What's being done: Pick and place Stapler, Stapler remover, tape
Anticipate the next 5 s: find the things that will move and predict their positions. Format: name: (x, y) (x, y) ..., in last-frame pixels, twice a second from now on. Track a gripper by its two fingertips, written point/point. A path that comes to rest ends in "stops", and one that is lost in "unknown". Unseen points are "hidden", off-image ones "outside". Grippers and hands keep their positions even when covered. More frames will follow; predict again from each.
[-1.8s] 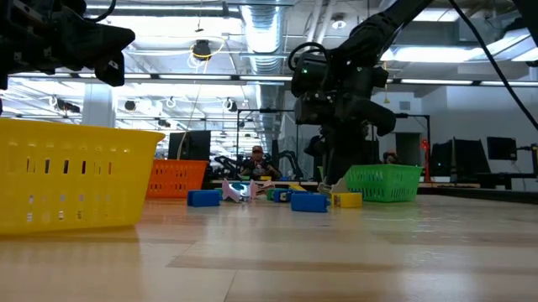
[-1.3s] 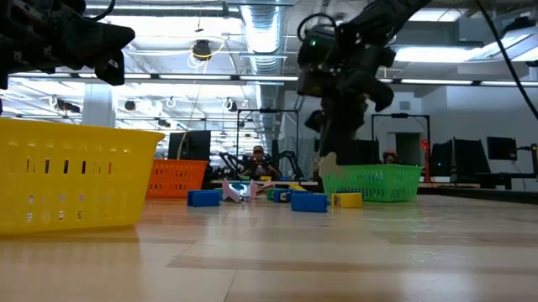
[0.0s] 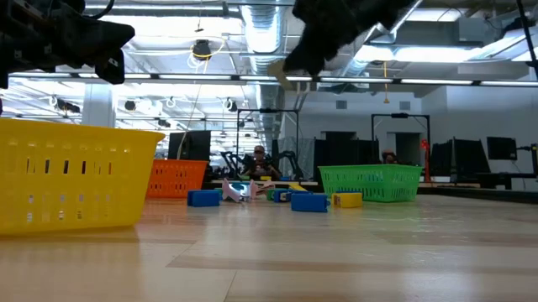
beige staple remover: (281, 74) (235, 63) (214, 74) (217, 71) (227, 59) (237, 38) (243, 17) (244, 9) (242, 7) (239, 5) (237, 3)
robot's left gripper: (133, 32)/(132, 32) (134, 33)/(133, 32) (134, 34)/(133, 34) (134, 34)/(133, 33) (134, 33)/(133, 33) (134, 33)/(133, 33) (134, 32)/(134, 31) (134, 27)/(133, 26) (136, 8)/(135, 6) (175, 8)/outside outside
robot's right gripper: (277, 66)/(277, 66) (240, 58)/(240, 58) (220, 68)/(220, 68) (221, 66)/(221, 66) (234, 59)/(234, 59) (239, 35)/(239, 35) (248, 11)/(248, 11) (249, 9)/(249, 9) (246, 8)/(246, 8) (242, 0)/(242, 0) (241, 1)/(241, 1)

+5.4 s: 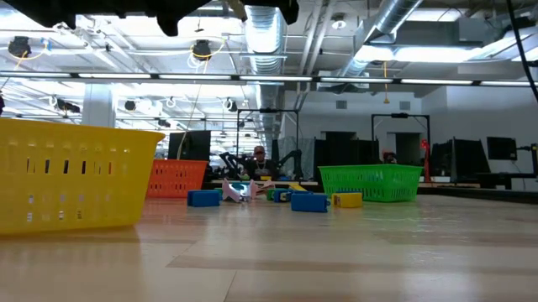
beige staple remover: (236, 3) (235, 1) (230, 1) (230, 1) (230, 2) (230, 2) (230, 3) (229, 17) (219, 45) (199, 75) (178, 109)
robot's left gripper: outside outside outside outside outside outside outside (215, 5)/(215, 5) (212, 50)/(212, 50) (186, 62)/(186, 62) (169, 100)/(169, 100)
robot's right gripper: (241, 1)/(241, 1) outside outside outside outside outside outside/(235, 0) outside outside stops

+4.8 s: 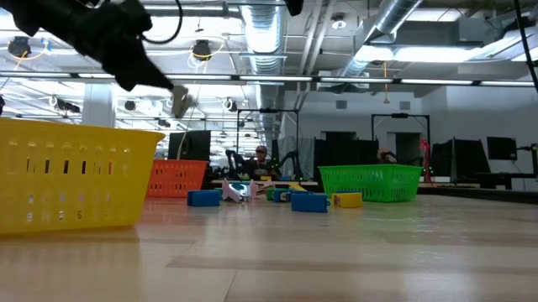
beige staple remover: (181, 101) (174, 122) hidden hidden hidden hidden hidden hidden hidden hidden hidden
robot's left gripper: (172, 88)/(172, 88) (170, 107)/(169, 106) (171, 107)/(171, 105) (189, 78)/(189, 73) (191, 74)/(190, 69) (192, 72)/(191, 66) (193, 68)/(193, 63) (197, 61)/(196, 55) (198, 58)/(197, 52) stops
robot's right gripper: outside outside outside outside/(256, 9) outside/(285, 5) outside/(315, 4) outside outside/(346, 1) (344, 22)/(343, 28) (330, 58)/(331, 62) (319, 60)/(323, 63)

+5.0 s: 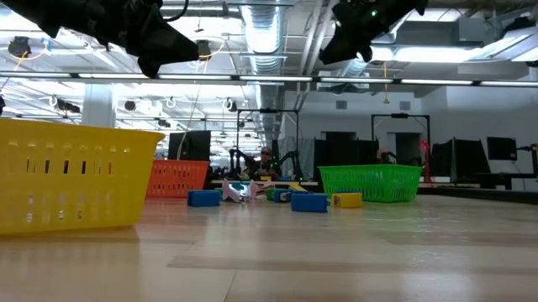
robot's left gripper: (198, 56)/(198, 49) (200, 53)/(200, 46) (218, 67)/(221, 54) (231, 70)/(235, 58) (225, 79)/(231, 70) (240, 98)/(245, 92) (242, 126)/(246, 124) (243, 151)/(243, 152) (239, 177)/(239, 178) (240, 185)/(239, 188) (240, 186)/(239, 187)
robot's right gripper: (319, 60)/(323, 63) (325, 68)/(330, 69) (318, 63)/(322, 65) (324, 68)/(327, 70) (328, 71)/(331, 73) (327, 64)/(328, 68) stops

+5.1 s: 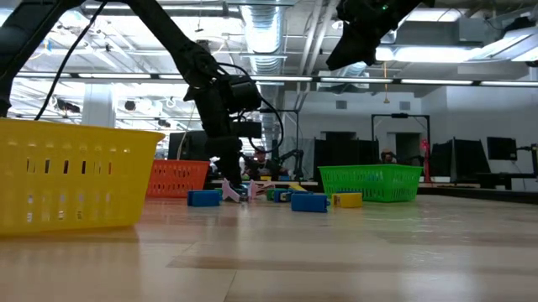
teal tape roll: (239, 188) (244, 152) (250, 116) (259, 74) (270, 29) (278, 0) (278, 0) (280, 0) hidden hidden hidden
robot's left gripper: (239, 186)/(239, 187) (240, 184)/(240, 185) (251, 127)/(251, 127) (261, 61)/(261, 60) (275, 6)/(276, 3) outside outside outside outside stops
robot's right gripper: (326, 64)/(328, 68) (326, 64)/(328, 68) (324, 62)/(326, 66) (309, 40)/(311, 45) (301, 17)/(304, 23) (298, 2)/(304, 13) outside/(301, 1) outside/(293, 2) outside/(290, 2) outside outside

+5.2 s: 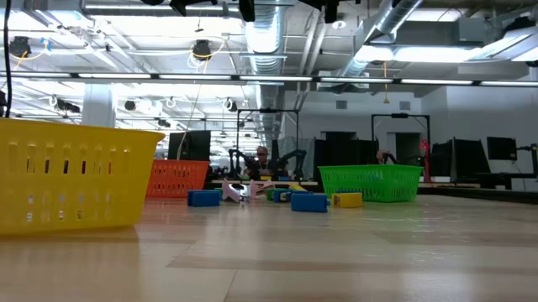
teal tape roll: hidden hidden (284, 0) (284, 1) (295, 31) (320, 77) (339, 121) (354, 156) (358, 159) hidden hidden
robot's right gripper: outside outside outside outside (294, 37)/(295, 38) (319, 78)/(320, 79) (342, 134)/(342, 135) (353, 158)/(353, 159) (359, 159)/(360, 161) (357, 155)/(358, 158) (341, 96)/(342, 102)

